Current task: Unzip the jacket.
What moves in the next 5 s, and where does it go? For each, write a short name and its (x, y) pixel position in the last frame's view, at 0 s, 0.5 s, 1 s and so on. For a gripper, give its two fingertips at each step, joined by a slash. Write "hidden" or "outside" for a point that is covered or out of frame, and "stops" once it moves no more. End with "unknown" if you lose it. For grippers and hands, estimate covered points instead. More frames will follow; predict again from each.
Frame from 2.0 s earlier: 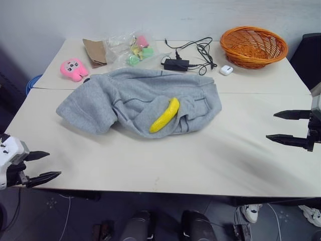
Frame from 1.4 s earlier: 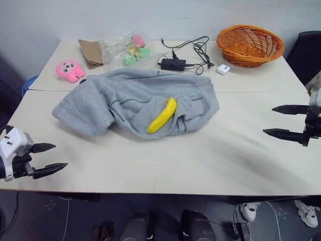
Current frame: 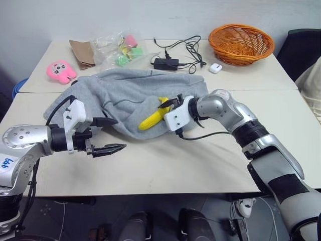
yellow banana: (156, 115) (161, 96) (262, 124) (287, 137) (289, 137) (287, 136) (288, 136) (291, 138) (293, 141) (291, 141) (291, 139)
grey zip jacket: (129, 102) (131, 102) (130, 103) (129, 103) (132, 101) (128, 101) (130, 108) (139, 141) (142, 160) (140, 164) (140, 167)
pink plush keychain: (61, 71) (64, 70) (63, 71) (61, 72) (63, 69) (59, 70) (62, 73) (80, 83) (90, 91) (87, 92) (85, 91)
left gripper: (118, 122)/(127, 145) (128, 120)/(137, 144) (140, 120)/(147, 144) (143, 119)/(149, 145) (117, 109)/(117, 134) (116, 115)/(119, 132) (109, 132)/(110, 135) (92, 178)/(93, 181) (89, 191)/(88, 198) (89, 185)/(85, 207) (85, 156)/(84, 176)
right gripper: (157, 107)/(165, 119) (160, 90)/(162, 102) (261, 120)/(259, 131) (289, 119)/(279, 142) (219, 106)/(221, 129) (202, 101)/(206, 119) (208, 119)/(209, 122) (231, 159)/(233, 163) (236, 195)/(237, 202) (233, 179)/(232, 197) (228, 160)/(231, 172)

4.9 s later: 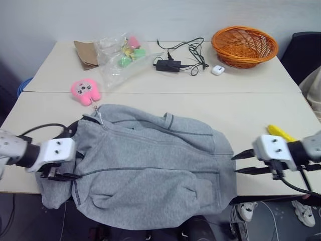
yellow banana: (291, 140) (288, 138) (287, 137) (285, 137) (288, 137) (288, 136) (288, 136) (288, 136) (288, 136) (287, 137) (289, 140)
grey zip jacket: (140, 167) (138, 166) (133, 169) (128, 172) (128, 172) (130, 172) (132, 171) (138, 163) (139, 161) stops
pink plush keychain: (86, 91) (83, 92) (84, 98) (84, 104) (86, 103) (87, 101) (88, 99) (89, 98) (86, 98) (89, 98) (92, 98)
left gripper: (84, 156)/(83, 177) (90, 157)/(87, 175) (83, 173)/(82, 184) (76, 190)/(76, 193) (89, 144)/(89, 157) (110, 118)/(107, 135) (120, 127)/(118, 136) (120, 117)/(121, 121) (117, 108)/(120, 118) (91, 84)/(94, 89) (84, 88)/(86, 92)
right gripper: (231, 159)/(234, 171) (218, 164)/(220, 173) (222, 176)/(224, 182) (226, 188)/(227, 190) (216, 149)/(216, 158) (204, 127)/(203, 140) (199, 135)/(198, 141) (213, 116)/(211, 120) (223, 109)/(218, 119) (205, 103)/(201, 123) (197, 108)/(193, 132)

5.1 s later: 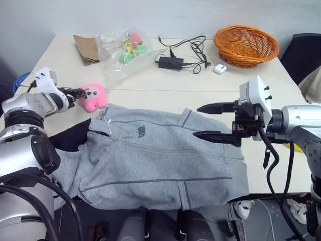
yellow banana: (290, 141) (289, 141) (291, 140) (289, 139) (287, 137) (288, 138) (288, 138) (288, 138) (288, 138) (282, 134) (280, 133)
grey zip jacket: (142, 160) (141, 160) (142, 160) (141, 160) (139, 161) (139, 161) (139, 161) (139, 161) (140, 162) (137, 163) (136, 164)
pink plush keychain: (92, 97) (96, 90) (115, 80) (164, 140) (163, 140) (165, 141) (168, 141) (179, 138) (200, 132) (244, 138) hidden
left gripper: (84, 90)/(86, 94) (97, 87)/(99, 92) (114, 79)/(114, 83) (158, 136)/(157, 141) (141, 134)/(138, 148) (128, 133)/(125, 151) (124, 129)/(120, 150) (124, 132)/(120, 150) (124, 140)/(122, 149) (117, 143)/(116, 152) (113, 146)/(114, 155)
right gripper: (196, 110)/(192, 134) (196, 109)/(191, 133) (198, 116)/(193, 139) (199, 137)/(195, 158) (185, 131)/(185, 154) (174, 133)/(177, 149) (176, 136)/(179, 143) (187, 135)/(190, 139) (209, 130)/(211, 135) (256, 139)/(256, 144) outside

